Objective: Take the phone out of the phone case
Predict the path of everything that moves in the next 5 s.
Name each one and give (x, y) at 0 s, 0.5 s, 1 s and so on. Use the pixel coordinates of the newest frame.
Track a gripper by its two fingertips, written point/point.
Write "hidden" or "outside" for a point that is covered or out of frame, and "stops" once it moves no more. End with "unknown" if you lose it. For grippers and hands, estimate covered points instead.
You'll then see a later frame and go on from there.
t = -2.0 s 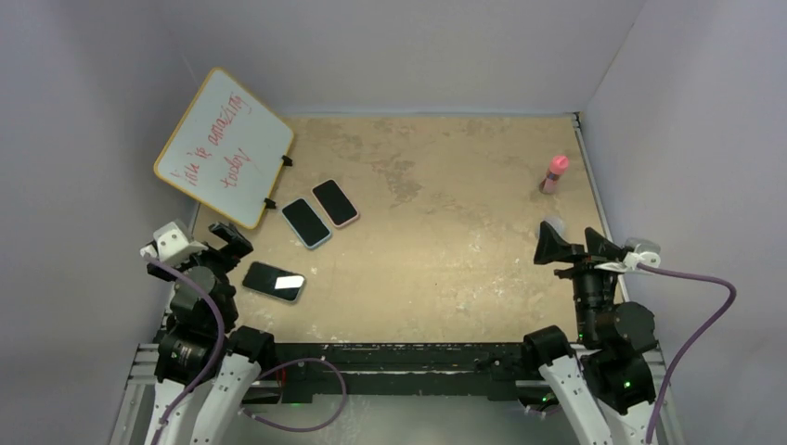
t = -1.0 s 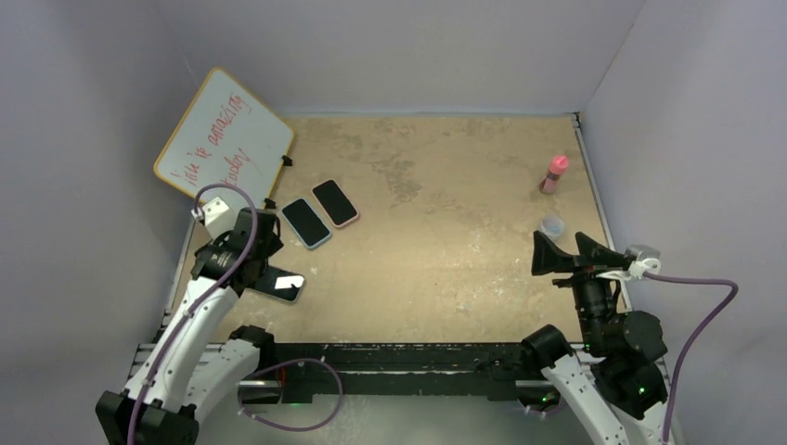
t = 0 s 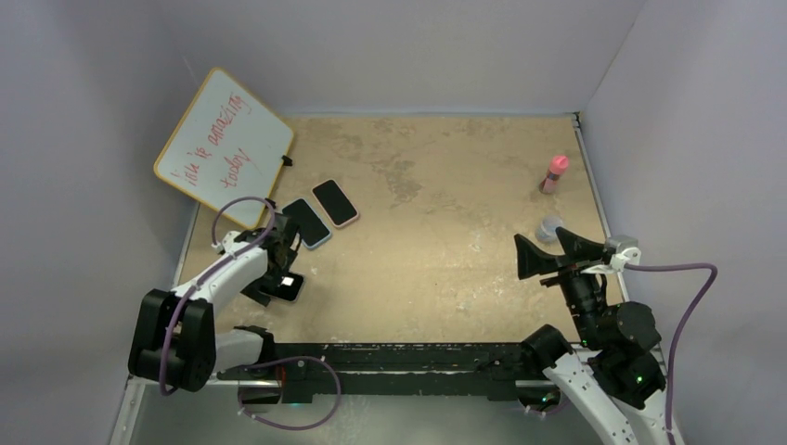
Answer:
black phone in clear case: (274, 282) (273, 279) (281, 275) (296, 268) (334, 264) (357, 265) (366, 265) (370, 259) (375, 252) (383, 248) (385, 246)
robot's left gripper: (263, 298)/(282, 266) (261, 293)/(276, 264) (262, 287)/(280, 265) (284, 271)/(305, 253) (325, 266)/(344, 252) (349, 266)/(367, 252) (360, 267)/(378, 252) (361, 262)/(378, 249) (347, 238)/(367, 233) (357, 230)/(374, 240) (368, 232)/(378, 245)
robot's right gripper: (517, 232)/(555, 225) (515, 233)/(553, 224) (491, 226)/(529, 218) (443, 240)/(472, 231) (404, 264)/(423, 255) (377, 277)/(394, 269) (363, 275)/(377, 270) (376, 269)/(378, 269) (388, 254)/(390, 254) (404, 245)/(405, 244) (399, 254)/(400, 252)

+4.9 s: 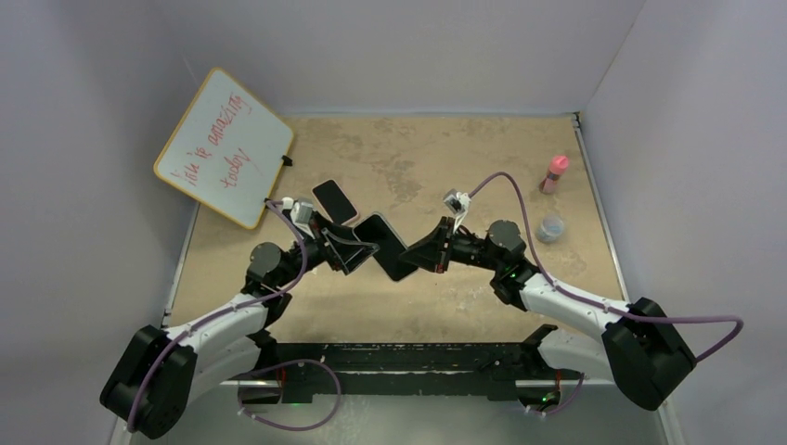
black phone in clear case: (385, 246) (383, 245) (380, 244) (373, 237) (367, 229) (363, 223) (363, 223) (363, 226) stops
robot's left gripper: (367, 231)/(377, 245) (375, 237)/(377, 244) (375, 241)/(375, 242) (361, 230)/(361, 230) (353, 220)/(353, 220) (354, 220)/(354, 220) (354, 220)/(354, 219) (356, 224)/(355, 223) (360, 226)/(359, 225) (359, 231)/(359, 231) (357, 232)/(357, 232)
robot's right gripper: (399, 254)/(400, 252) (397, 253)/(397, 252) (395, 253)/(396, 247) (397, 252)/(404, 239) (384, 263)/(390, 251) (380, 254)/(383, 244) (380, 254)/(380, 252) (380, 257)/(381, 254) (380, 260)/(380, 260) (385, 266)/(392, 244) (378, 269)/(382, 251)

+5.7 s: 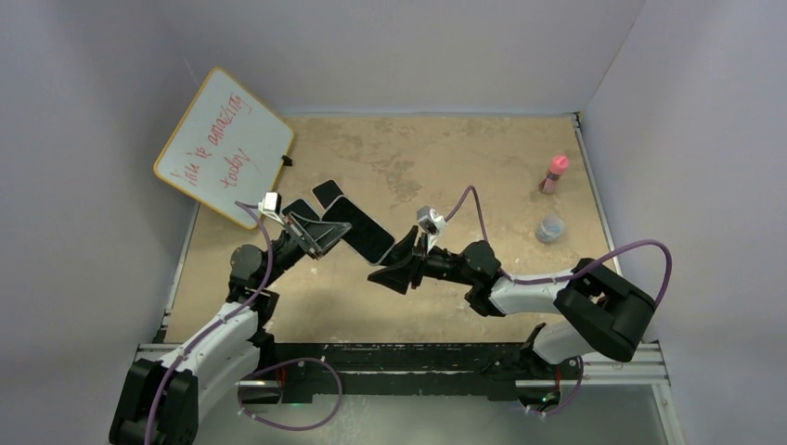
black phone in clear case: (358, 230) (357, 227) (355, 226) (357, 227) (366, 232) (368, 239) (368, 243) (367, 246) (365, 244) (365, 236) (368, 232)
robot's left gripper: (350, 225)/(350, 224) (348, 224)/(348, 223) (348, 223)/(348, 222) (348, 223)/(348, 222) (360, 225)/(361, 225) (363, 231)/(364, 232) stops
robot's right gripper: (368, 274)/(370, 260) (369, 260)/(372, 249) (370, 261)/(372, 253) (372, 257)/(374, 253) (394, 258)/(405, 236) (393, 276)/(397, 251) (385, 278)/(385, 262) (379, 276)/(378, 269) (375, 273)/(375, 272) (372, 264)/(372, 263) (372, 261)/(372, 259)

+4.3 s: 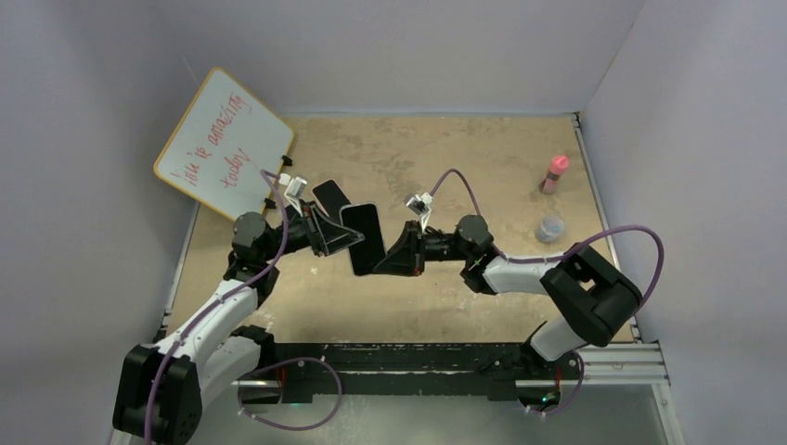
black phone in clear case: (364, 240) (367, 230) (370, 234) (371, 235) (370, 236) (370, 239) (368, 236) (360, 230) (361, 224) (365, 219) (369, 221)
robot's left gripper: (362, 233)/(363, 235) (366, 233)/(367, 234) (369, 235)/(369, 236) (369, 237)/(369, 238) (369, 238)/(369, 239) (369, 239)/(369, 240) (368, 231)/(368, 232) (359, 230)/(359, 229) (361, 223)/(360, 222) (364, 219)/(364, 218) (369, 219)/(368, 218)
robot's right gripper: (372, 268)/(372, 267) (371, 260)/(371, 259) (378, 270)/(377, 259) (381, 271)/(380, 265) (379, 270)/(379, 266) (378, 275)/(378, 270) (373, 263)/(373, 263) (380, 270)/(385, 251) (372, 267)/(383, 249) (366, 265)/(377, 250) (365, 266)/(375, 254)

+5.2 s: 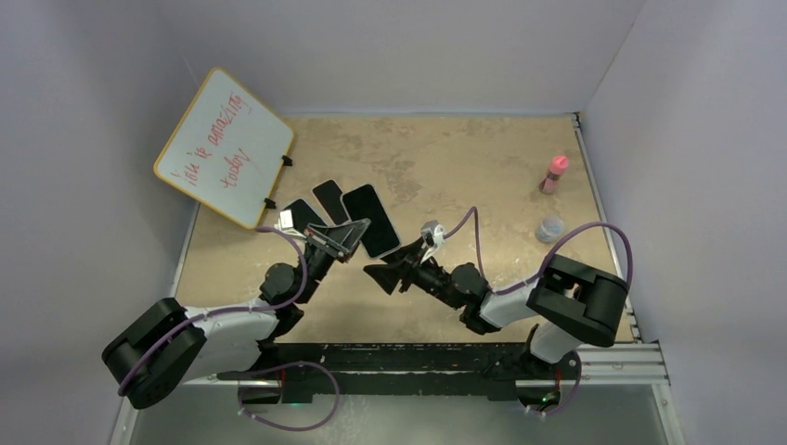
robot's right gripper: (364, 266)/(375, 253) (365, 264)/(375, 250) (365, 263)/(375, 249) (368, 260)/(373, 252) (368, 266)/(378, 251) (367, 270)/(377, 251) (370, 261)/(379, 248) (374, 261)/(381, 252) (384, 249)/(388, 243) (386, 243)/(388, 240) (390, 242)/(391, 239)

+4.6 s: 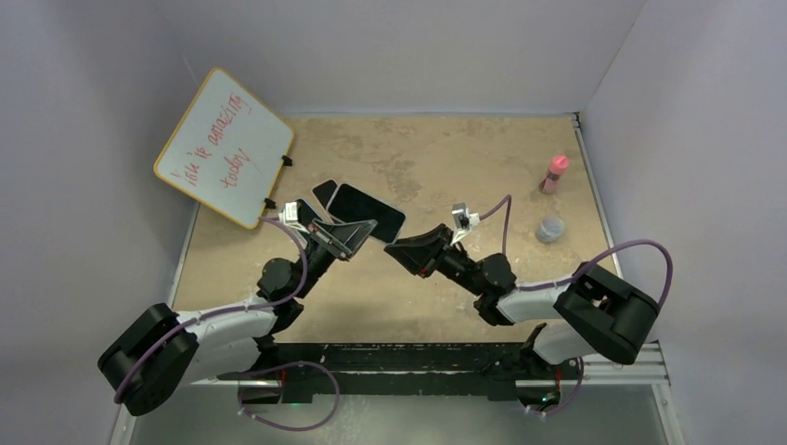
black phone in clear case: (366, 213) (366, 216) (371, 220) (379, 225) (385, 228) (390, 232) (388, 247) (385, 255) (388, 259) stops
robot's left gripper: (378, 223)/(378, 222) (380, 227)/(380, 227) (384, 228)/(384, 229) (390, 233)/(390, 235) (397, 242)/(397, 243) (400, 243)/(400, 245) (393, 255)/(395, 255) (376, 267)/(388, 265) (360, 269)/(377, 265) (376, 252)/(399, 248) (375, 254)/(400, 250)
robot's right gripper: (387, 242)/(389, 239) (391, 244)/(392, 241) (399, 239)/(400, 236) (405, 225)/(406, 222) (400, 221)/(401, 215) (397, 227)/(396, 223) (393, 241)/(393, 240) (389, 250)/(390, 250) (394, 261)/(394, 260) stops

